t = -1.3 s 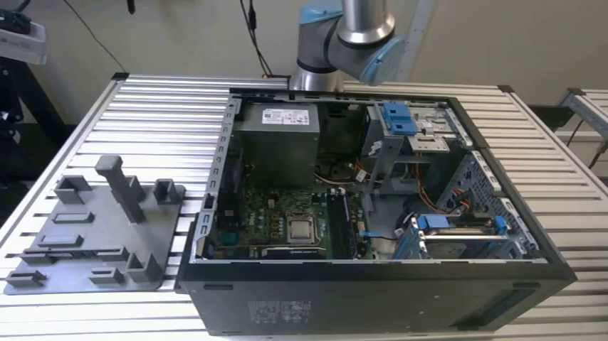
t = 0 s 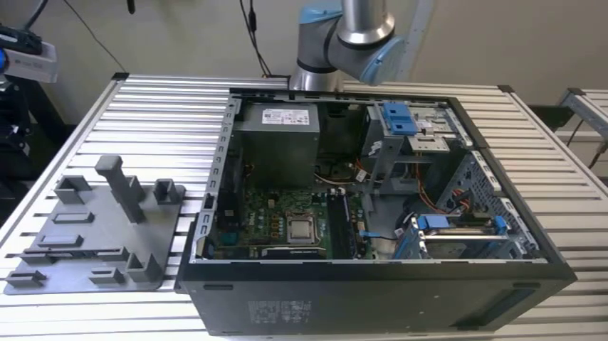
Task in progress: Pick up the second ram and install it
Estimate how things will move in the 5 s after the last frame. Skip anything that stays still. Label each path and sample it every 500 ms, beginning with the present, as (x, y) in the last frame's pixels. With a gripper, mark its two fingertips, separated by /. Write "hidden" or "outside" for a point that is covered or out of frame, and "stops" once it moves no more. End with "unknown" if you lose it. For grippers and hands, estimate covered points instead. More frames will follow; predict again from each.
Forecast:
gripper: (29, 177)/(12, 198) (33, 182)/(17, 203) (37, 186)/(21, 207) (40, 190)/(25, 211) (43, 193)/(28, 214) (46, 196)/(31, 217) (48, 199)/(34, 220) (51, 202)/(37, 223) (52, 206)/(39, 227) (54, 209)/(40, 230) (56, 212)/(43, 233)

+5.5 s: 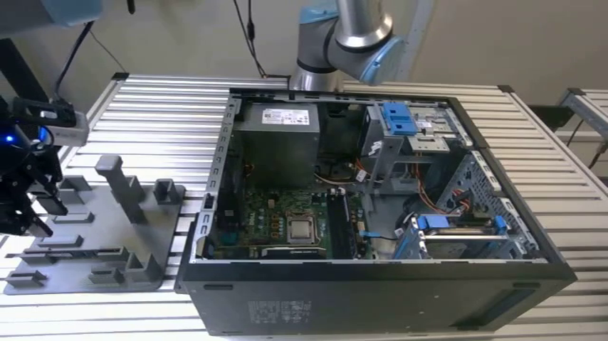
gripper: (58, 215)/(46, 236) (61, 219)/(48, 239) (62, 222)/(50, 243) (64, 225)/(52, 246) (67, 228)/(56, 248) (69, 231)/(58, 251) (70, 233)/(60, 253) (70, 235)/(61, 255) (72, 237)/(63, 257) (74, 240)/(65, 259) (75, 243)/(66, 263)

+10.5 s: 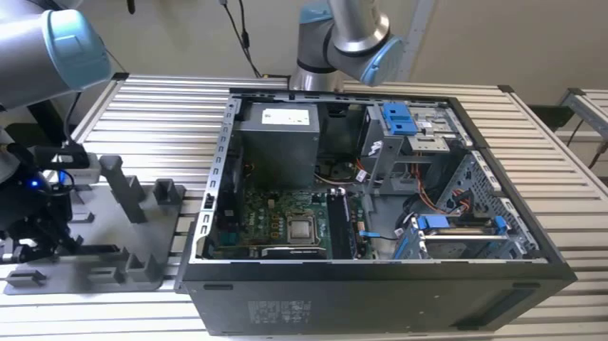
RAM stick: (70, 250) (69, 249) (67, 247) (65, 245) (63, 242) (61, 239) (59, 237) (57, 235) (56, 234) (54, 232) (51, 229)
gripper: (71, 252)/(70, 254) (69, 250)/(68, 252) (67, 248)/(66, 251) (65, 246)/(64, 249) (63, 244)/(62, 246) (60, 241)/(59, 243) (57, 238)/(56, 241) (57, 237)/(55, 239) (55, 235)/(54, 238) (53, 233)/(52, 236) (50, 230)/(49, 232)

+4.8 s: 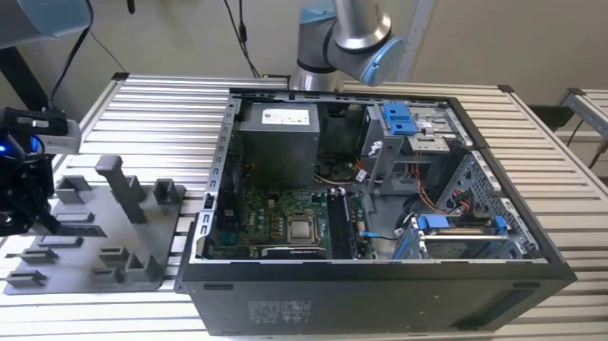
RAM stick: (52, 230) (49, 226) (46, 222) (42, 219) (39, 215) (36, 211) (33, 208) (29, 204) (26, 200) (23, 196) (19, 191)
gripper: (52, 231)/(50, 234) (48, 228)/(47, 230) (45, 225)/(44, 227) (41, 221)/(39, 223) (37, 216)/(36, 219) (34, 213)/(32, 215) (31, 210)/(29, 212) (27, 205)/(25, 208) (23, 201)/(21, 204) (19, 197)/(17, 200) (15, 193)/(13, 195)

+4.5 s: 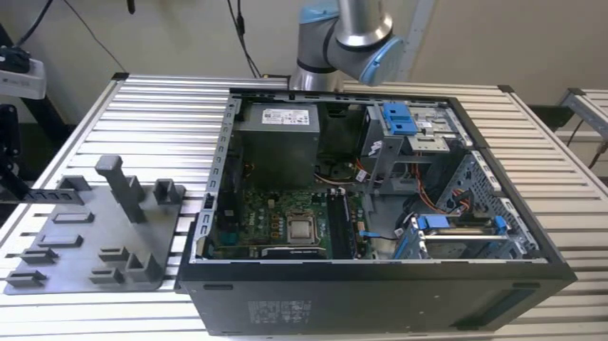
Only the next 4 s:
RAM stick: (23, 196) (19, 191) (15, 186) (11, 181) (8, 174) (6, 165) (4, 156) (3, 147) (1, 138)
gripper: (19, 197)/(17, 200) (15, 193)/(13, 195) (11, 187)/(9, 190) (6, 182)/(4, 184) (0, 175)/outside outside outside outside outside

